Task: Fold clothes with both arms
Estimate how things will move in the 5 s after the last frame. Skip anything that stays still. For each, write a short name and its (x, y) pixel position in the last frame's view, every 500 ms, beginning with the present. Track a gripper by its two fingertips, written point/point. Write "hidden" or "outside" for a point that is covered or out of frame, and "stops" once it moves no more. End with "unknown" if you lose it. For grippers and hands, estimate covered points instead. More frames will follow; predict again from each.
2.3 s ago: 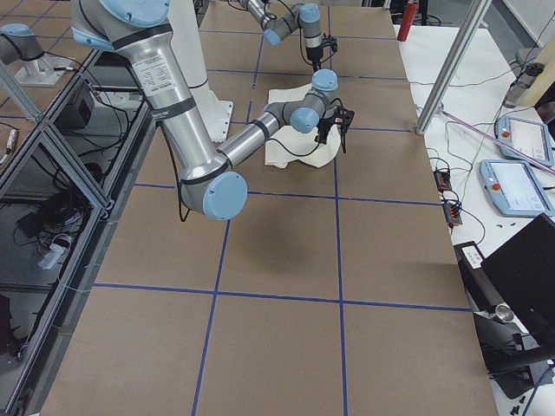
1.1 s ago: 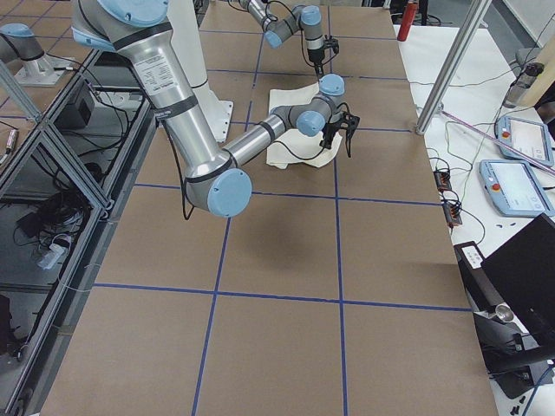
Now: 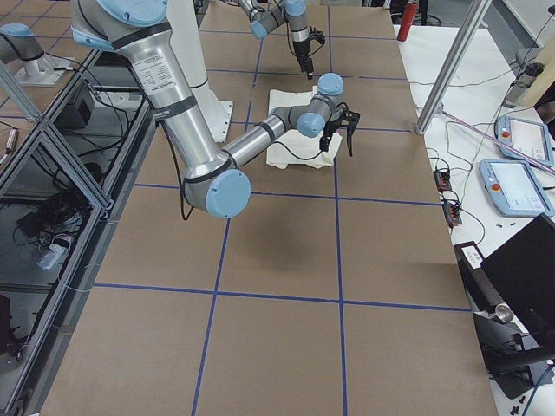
robot's left gripper: (294, 75)/(301, 81) (270, 86)/(280, 92) (268, 87)/(277, 93) (266, 90)/(273, 95) (270, 93)/(270, 93) (276, 90)/(276, 90) (276, 88)/(279, 90) (271, 85)/(281, 92) (269, 85)/(279, 92) (269, 82)/(278, 88) (268, 78)/(277, 84)
robot's right gripper: (333, 133)/(326, 150) (333, 132)/(325, 150) (333, 132)/(325, 149) (333, 132)/(326, 150) (335, 133)/(327, 150) (336, 133)/(328, 151) (336, 134)/(328, 151) (336, 135)/(328, 152) (322, 145)/(314, 162) (295, 148)/(286, 165) (280, 148)/(272, 164)

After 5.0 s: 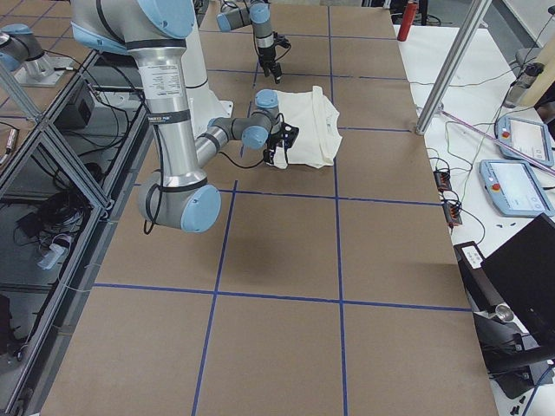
cream shirt: (303, 128) (303, 128) (302, 128) (293, 132) (282, 138) (271, 143) (268, 144) (268, 144) (268, 144) (268, 144) (278, 140)
robot's left gripper: (268, 78)/(277, 84) (268, 78)/(277, 84) (268, 78)/(278, 84) (268, 78)/(278, 84) (268, 78)/(277, 84) (261, 81)/(271, 88) (253, 92)/(261, 100) (262, 93)/(271, 101) (266, 97)/(275, 105) (268, 100)/(274, 105) (271, 102)/(272, 103)
robot's right gripper: (280, 148)/(272, 163) (278, 154)/(270, 168) (273, 161)/(270, 166) (257, 162)/(256, 164) (218, 157)/(216, 159) (226, 147)/(218, 158) (255, 132)/(243, 148) (262, 127)/(251, 143) stops

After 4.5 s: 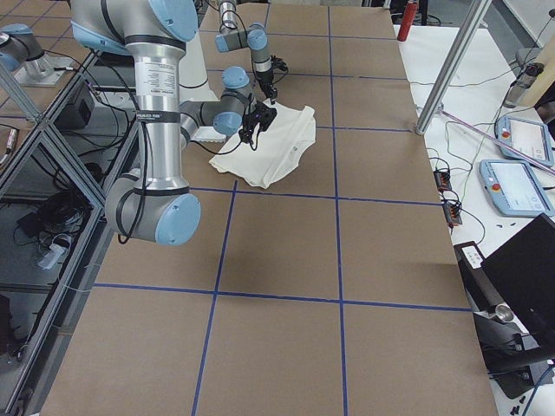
cream shirt: (268, 144) (279, 140) (290, 136) (301, 133) (312, 131) (319, 130) stops
robot's left gripper: (269, 101)/(274, 105) (272, 102)/(272, 103) (291, 96)/(292, 96) (328, 98)/(329, 98) (358, 102)/(359, 102) (365, 105)/(366, 106) (357, 93)/(363, 99) (331, 69)/(335, 74) (312, 55)/(315, 58) stops
robot's right gripper: (264, 126)/(252, 143) (264, 125)/(252, 143) (265, 125)/(253, 142) (268, 126)/(256, 143) (270, 127)/(258, 144) (272, 128)/(260, 145) (283, 125)/(271, 142) (287, 125)/(280, 140) (282, 132)/(280, 144) (273, 137)/(272, 148) (270, 139)/(270, 150)

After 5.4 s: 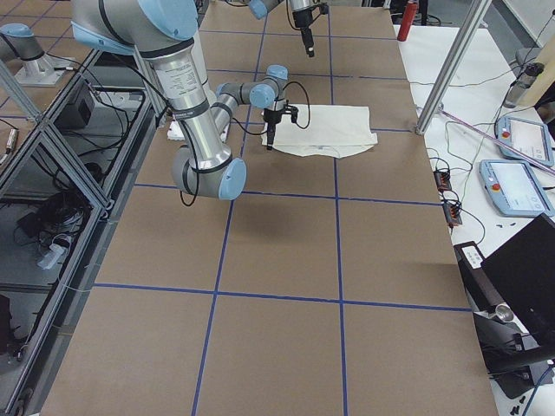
robot's left gripper: (309, 55)/(312, 58) (309, 55)/(312, 58) (308, 55)/(311, 58) (306, 58)/(308, 61) (304, 59)/(307, 62) (304, 60)/(306, 63) (299, 64)/(302, 67) (273, 85)/(280, 90) (270, 98)/(277, 105) (271, 102)/(278, 109) (267, 103)/(274, 111)
robot's right gripper: (270, 139)/(269, 150) (268, 139)/(267, 150) (268, 143)/(267, 154) (271, 151)/(270, 161) (274, 150)/(273, 160) (288, 134)/(288, 146) (297, 125)/(298, 138) (289, 108)/(289, 123) (289, 104)/(288, 121) stops

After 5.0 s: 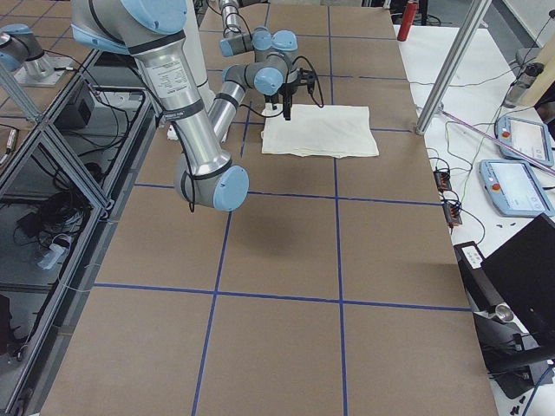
robot's right gripper: (289, 103)/(288, 120) (289, 103)/(288, 120) (289, 103)/(288, 120) (282, 105)/(277, 121) (269, 115)/(259, 129) (272, 127)/(261, 140) (273, 136)/(262, 148) (273, 139)/(262, 151) (273, 139)/(262, 151) (273, 139)/(265, 148) (271, 141)/(270, 142)

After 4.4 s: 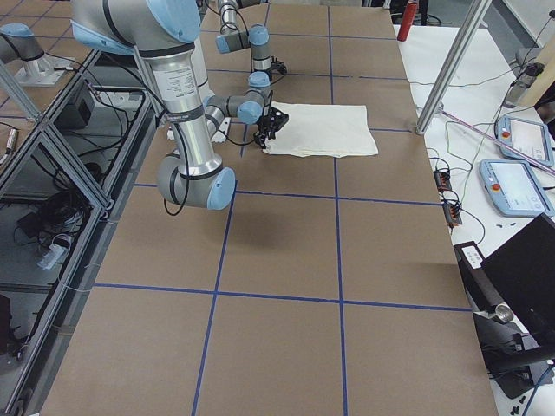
cream shirt: (317, 130) (318, 129) (318, 128) (313, 128) (304, 128) (300, 128) (308, 128) (313, 128) (315, 128) stops
robot's left gripper: (267, 108)/(268, 108) (267, 108)/(268, 108) (267, 107)/(267, 108) (256, 99)/(257, 99) (240, 94)/(240, 94) (265, 87)/(265, 88) (303, 93)/(303, 93) (327, 98)/(328, 98) (333, 94)/(341, 96) (329, 94)/(338, 96) (317, 104)/(324, 105)
robot's right gripper: (273, 139)/(264, 148) (271, 141)/(269, 143) (271, 136)/(271, 137) (257, 126)/(256, 127) (246, 121)/(245, 121) (273, 122)/(273, 123) (305, 124)/(304, 125) (331, 132)/(330, 133) (345, 128)/(337, 138) (360, 127)/(349, 142) (370, 133)/(360, 149)

